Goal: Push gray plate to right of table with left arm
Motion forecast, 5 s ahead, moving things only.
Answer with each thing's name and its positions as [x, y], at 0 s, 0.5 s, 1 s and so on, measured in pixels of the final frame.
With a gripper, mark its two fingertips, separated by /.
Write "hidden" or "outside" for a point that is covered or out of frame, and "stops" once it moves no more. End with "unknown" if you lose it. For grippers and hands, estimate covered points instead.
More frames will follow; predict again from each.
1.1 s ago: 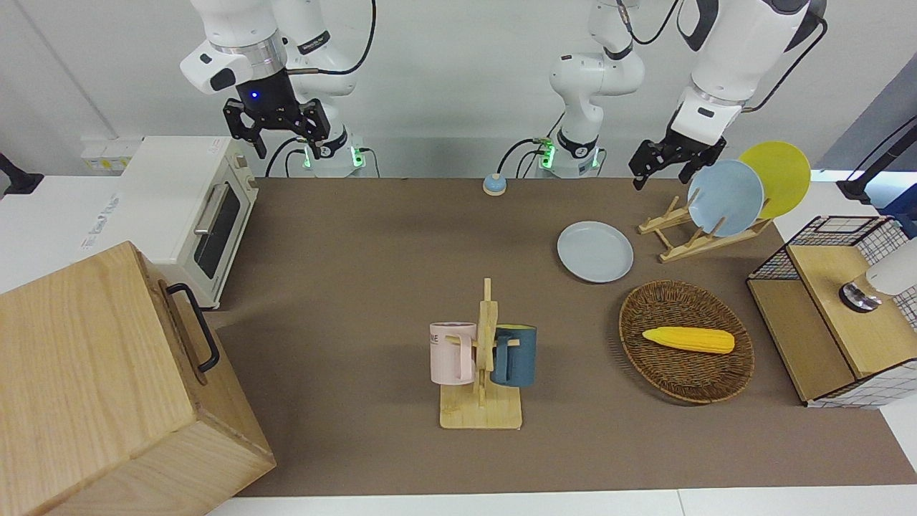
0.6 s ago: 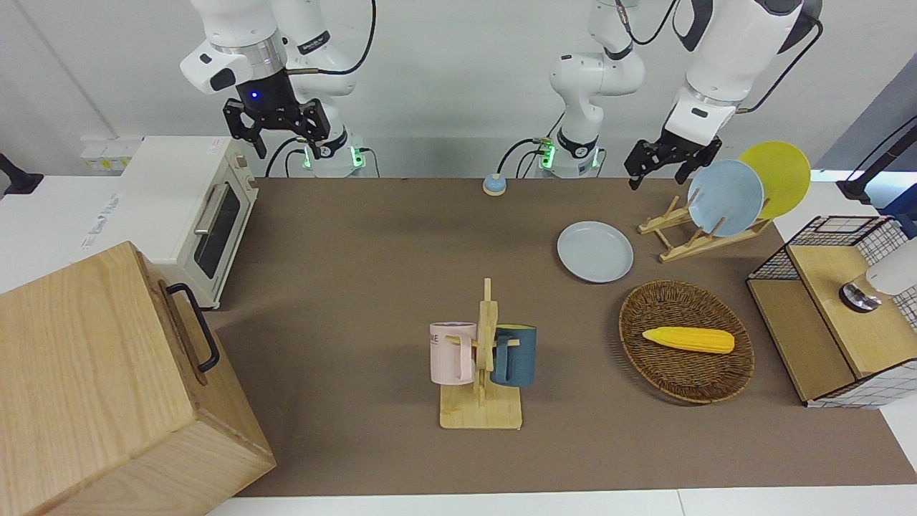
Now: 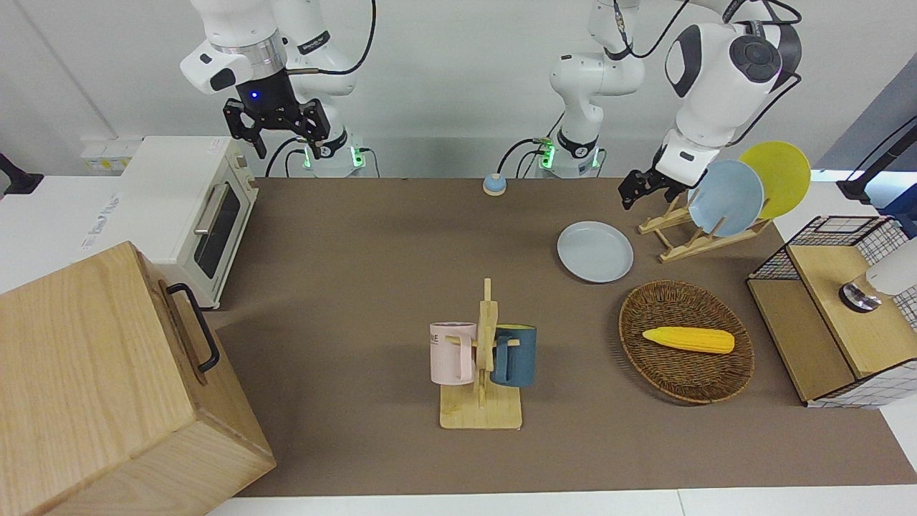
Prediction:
gray plate: [595, 251] [595, 251] [595, 251] [595, 251] [595, 251] [595, 251] [595, 251] [594, 253] [581, 253] [549, 252] [518, 251]
right gripper: [626, 209]/[669, 202] [618, 221]/[658, 216] [618, 229]/[653, 224] [618, 237]/[648, 232] [618, 245]/[643, 241] [617, 247]/[639, 243] [617, 249]/[633, 246] [620, 251]/[628, 249] [609, 250]/[614, 249] [578, 249]/[582, 247] [547, 247]/[551, 246]

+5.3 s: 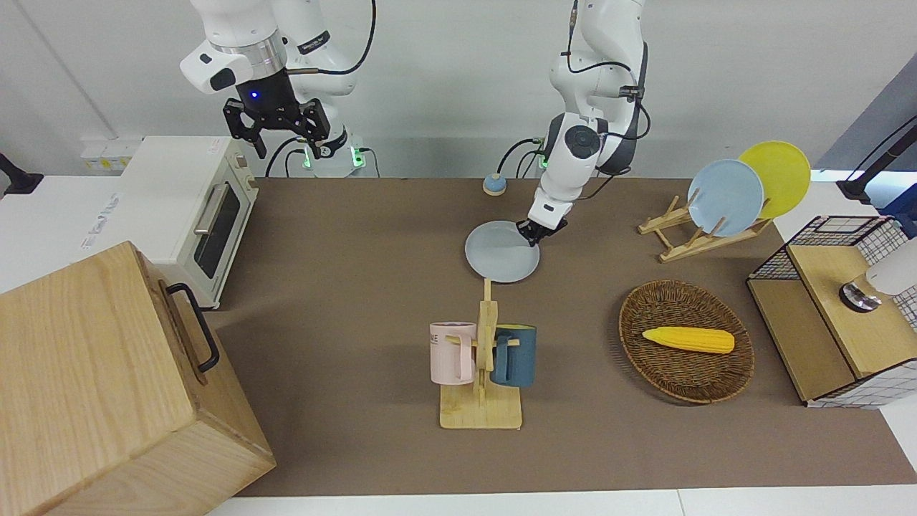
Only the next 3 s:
gray plate: [502, 251] [482, 252] [468, 251] [442, 255] [419, 260] [415, 261] [411, 262]
right gripper: [530, 247]/[534, 245] [511, 246]/[515, 245] [497, 245]/[502, 244] [471, 248]/[475, 247] [449, 251]/[455, 249] [450, 254]/[469, 249] [451, 257]/[480, 249]

